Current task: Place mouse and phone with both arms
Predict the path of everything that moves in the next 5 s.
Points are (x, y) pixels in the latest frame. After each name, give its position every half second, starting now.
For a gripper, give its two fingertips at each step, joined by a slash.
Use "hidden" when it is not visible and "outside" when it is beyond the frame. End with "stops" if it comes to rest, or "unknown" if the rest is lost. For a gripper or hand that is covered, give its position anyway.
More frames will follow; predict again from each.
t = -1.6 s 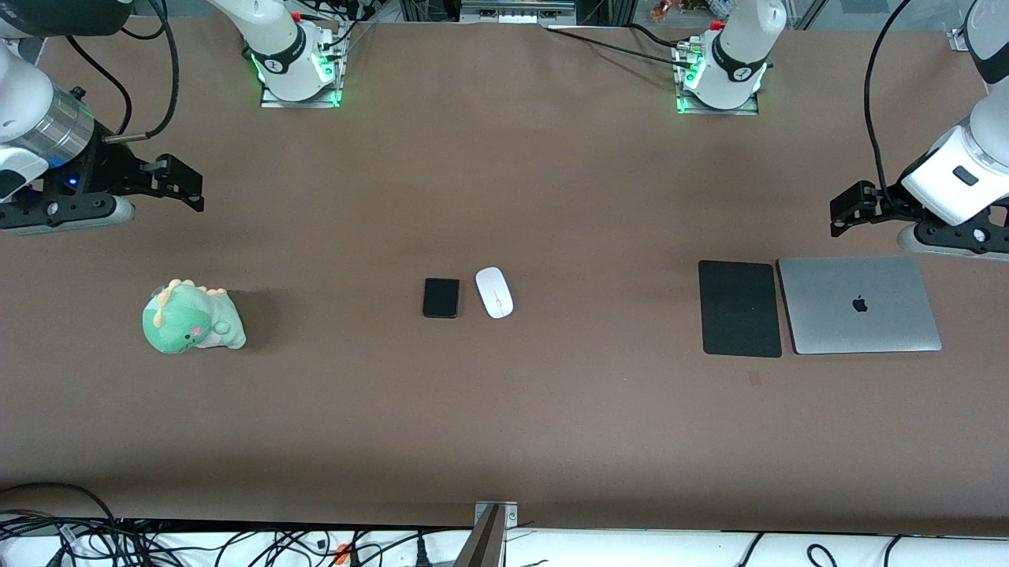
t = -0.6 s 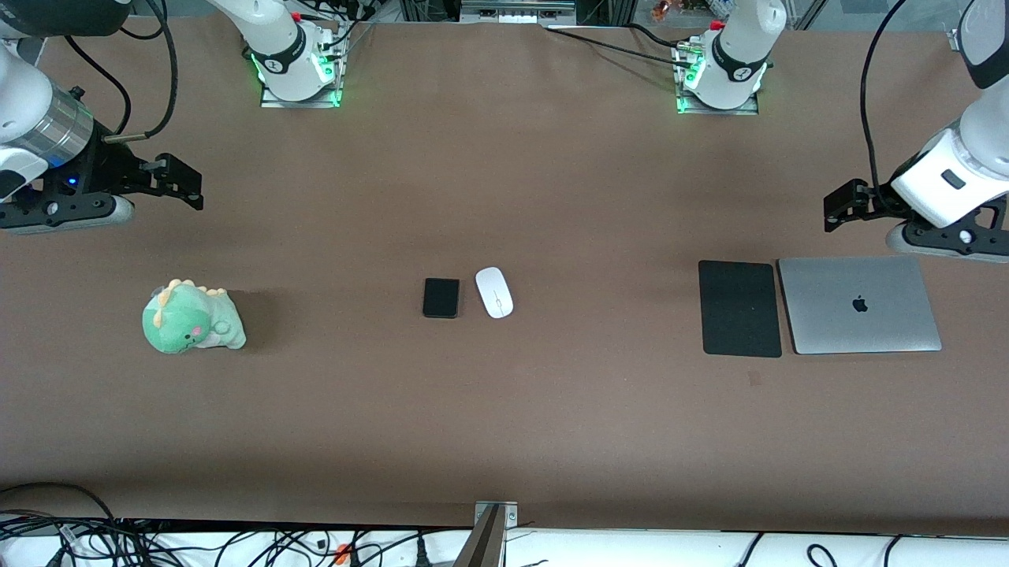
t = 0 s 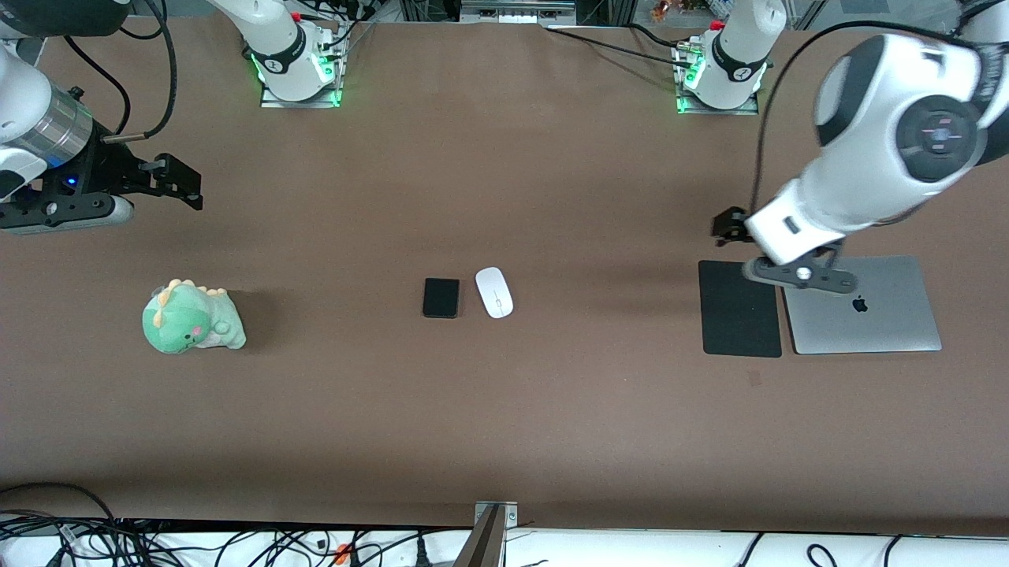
white computer mouse: (495, 291) (495, 291) (495, 291) (495, 291) (495, 291) (495, 291) (495, 291) hidden hidden hidden (751, 326)
robot's left gripper: (715, 241)/(771, 251) (560, 266)/(611, 266) (499, 285)/(542, 278) (484, 285)/(524, 278) (472, 286)/(511, 279) (473, 291)/(510, 283) (478, 292)/(504, 287) (486, 296)/(512, 291) (580, 315)/(611, 312) (707, 329)/(739, 333) (733, 320)/(760, 327)
robot's right gripper: (135, 212)/(198, 205) (135, 212)/(197, 205) (135, 212)/(198, 205) (135, 212)/(198, 205) (135, 212)/(198, 205) (135, 212)/(198, 205) (135, 212)/(198, 205) (135, 212)/(198, 205) (135, 214)/(198, 207) (155, 224)/(216, 216) (229, 238)/(286, 231)

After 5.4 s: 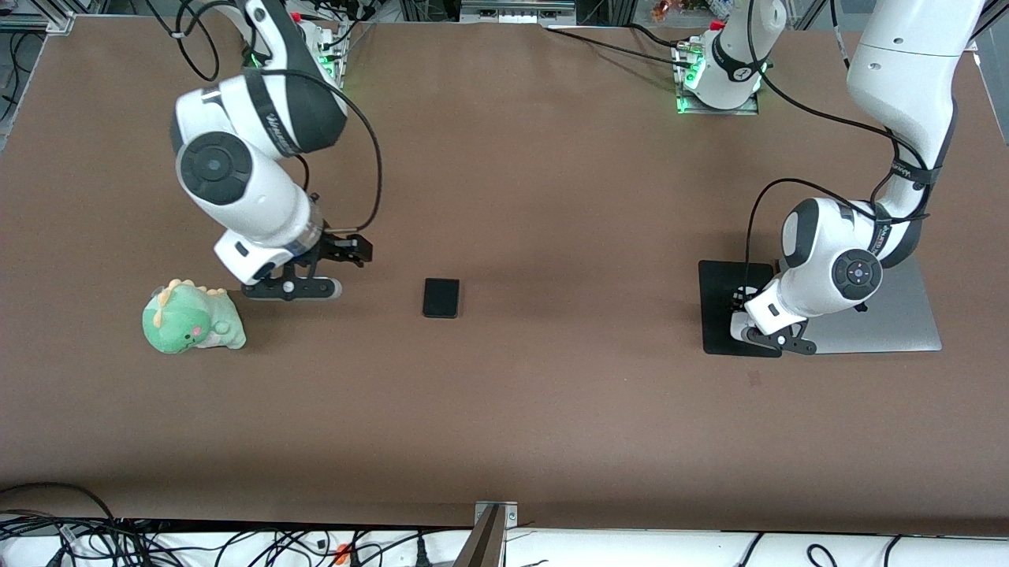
small black phone: (441, 298) (441, 298) (441, 298) (441, 298) (441, 298) (441, 300) (423, 303) (351, 314) (297, 319) stops
robot's left gripper: (730, 308)/(756, 314) (726, 306)/(762, 313) (772, 328)/(821, 337) (781, 319)/(835, 331) (812, 308)/(871, 320) (859, 262)/(927, 271) (855, 212)/(921, 218) (851, 204)/(916, 211) (849, 204)/(913, 211) (847, 204)/(912, 211) (849, 196)/(913, 203)
robot's right gripper: (306, 261)/(357, 261) (368, 284)/(414, 287) (405, 290)/(447, 294) (418, 288)/(458, 292) (424, 285)/(463, 289) (428, 286)/(460, 290) (420, 290)/(453, 291) (334, 309)/(370, 307) (267, 308)/(302, 305) stops

